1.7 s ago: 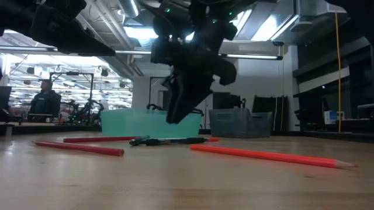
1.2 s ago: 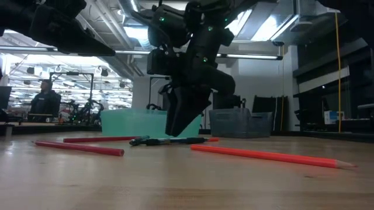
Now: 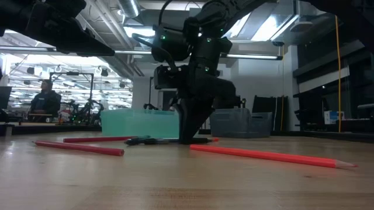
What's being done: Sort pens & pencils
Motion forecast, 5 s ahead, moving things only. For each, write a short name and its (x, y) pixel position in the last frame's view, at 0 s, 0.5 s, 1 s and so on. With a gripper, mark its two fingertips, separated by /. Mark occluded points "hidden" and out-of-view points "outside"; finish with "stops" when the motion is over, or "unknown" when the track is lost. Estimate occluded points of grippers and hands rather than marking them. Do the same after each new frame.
black pen: (177, 141) (179, 141) (180, 127) (182, 111) (187, 100) (199, 91) (217, 83) (234, 74) (245, 75) (255, 79) (257, 84)
robot's right gripper: (189, 147)/(187, 147) (190, 146)/(189, 146) (193, 134)/(192, 134) (190, 112)/(189, 112) (195, 99)/(195, 100) (200, 87)/(200, 88) (218, 74)/(217, 75) (235, 73)/(235, 73) (249, 80)/(249, 80) (256, 82)/(256, 82) (256, 83)/(257, 83)

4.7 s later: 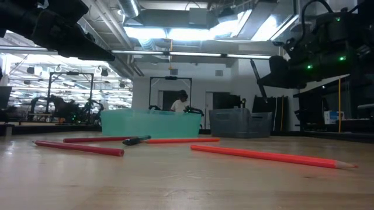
black pen: (259, 80) (256, 86) (252, 92) (250, 100) (252, 114) hidden hidden hidden hidden hidden hidden
robot's left gripper: (114, 58)/(112, 57) (114, 58)/(112, 57) (114, 58)/(112, 57) (114, 58)/(112, 58) (116, 61)/(115, 60) (116, 62)/(115, 62) (116, 63)/(115, 61) (115, 59)/(112, 56) (112, 54)/(110, 52) (126, 57)/(125, 54) (145, 76)/(147, 75)
robot's right gripper: (257, 82)/(258, 83) (253, 87)/(254, 87) (251, 94)/(251, 93) (249, 102)/(249, 102) (240, 120)/(240, 120) (231, 106)/(231, 106) (218, 91)/(217, 91) (224, 73)/(224, 75) (228, 76)/(227, 78) (245, 70)/(244, 70) (247, 72)/(247, 72)

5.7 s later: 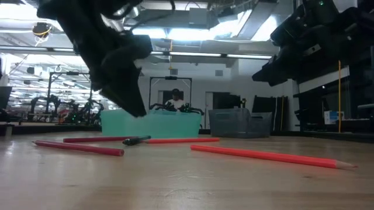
black pen: (137, 140) (137, 140) (137, 140) (136, 141) (131, 141) (125, 139) (127, 127) (140, 77) (181, 56) (193, 52) (202, 51)
robot's left gripper: (139, 116)/(144, 115) (142, 118)/(149, 116) (140, 124)/(149, 121) (130, 147)/(139, 146) (116, 151)/(126, 151) (116, 151)/(117, 151) (130, 127)/(131, 127) (145, 75)/(146, 75) (182, 56)/(183, 55) (201, 45)/(201, 44) (202, 50)/(202, 50)
robot's right gripper: (253, 78)/(253, 78) (254, 78)/(254, 78) (254, 78)/(253, 78) (255, 79)/(254, 80) (257, 83)/(256, 83) (258, 85)/(257, 85) (258, 86)/(257, 86) (256, 75)/(255, 76) (258, 58)/(257, 58) (258, 50)/(256, 51) (236, 51)/(232, 54)

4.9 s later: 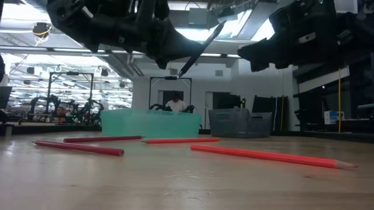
black pen: (202, 50) (203, 54) (203, 56) (203, 57) (203, 60) (207, 73) (228, 71) (240, 79) (250, 87) (248, 99) (245, 110)
robot's left gripper: (202, 50)/(202, 49) (204, 54)/(204, 54) (203, 58)/(203, 57) (203, 57)/(203, 57) (204, 62)/(203, 57) (196, 79)/(196, 75) (185, 89)/(185, 86) (186, 88)/(185, 85) (187, 87)/(186, 84) (188, 85)/(187, 82) (188, 84)/(188, 81)
robot's right gripper: (240, 51)/(237, 53) (214, 46)/(210, 51) (201, 48)/(198, 52) (200, 50)/(199, 51) (200, 52)/(199, 52) (203, 67)/(203, 67) (225, 66)/(224, 67) (240, 72)/(240, 72) (247, 82)/(248, 82) (244, 97)/(245, 96) (242, 108)/(242, 107)

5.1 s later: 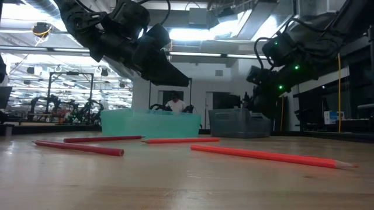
black pen: (245, 111) (245, 112) (251, 120) stops
robot's left gripper: (188, 84)/(188, 81) (188, 84)/(188, 81) (188, 84)/(188, 81) (188, 85)/(188, 81) (189, 83)/(188, 78) (189, 82)/(188, 77) (190, 71)/(188, 68) (173, 57)/(171, 54) (138, 51)/(133, 46) (128, 49)/(119, 39) (106, 84)/(93, 80)
robot's right gripper: (243, 110)/(243, 109) (243, 110)/(243, 109) (241, 111)/(242, 106) (241, 87)/(244, 82) (260, 98)/(260, 98) (256, 101)/(256, 101) (247, 98)/(247, 98) (243, 83)/(243, 83) (250, 63)/(249, 63) (254, 67)/(253, 68) (246, 70)/(245, 70)

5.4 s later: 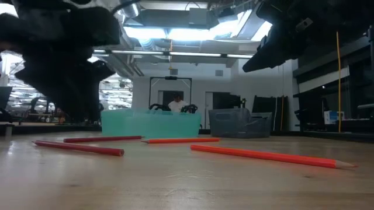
dark red pencil: (78, 148) (78, 148) (78, 148) (78, 148) (78, 148) (78, 147) (75, 145) (94, 110) (119, 64) (129, 53) (132, 59)
robot's left gripper: (96, 120)/(82, 121) (76, 135)/(57, 138) (74, 147)/(53, 152) (67, 157)/(45, 162) (67, 158)/(54, 160) (64, 159)/(61, 159) (64, 157)/(62, 157) (86, 112)/(84, 112) (120, 58)/(119, 58) (126, 58)/(125, 58) (138, 66)/(138, 66)

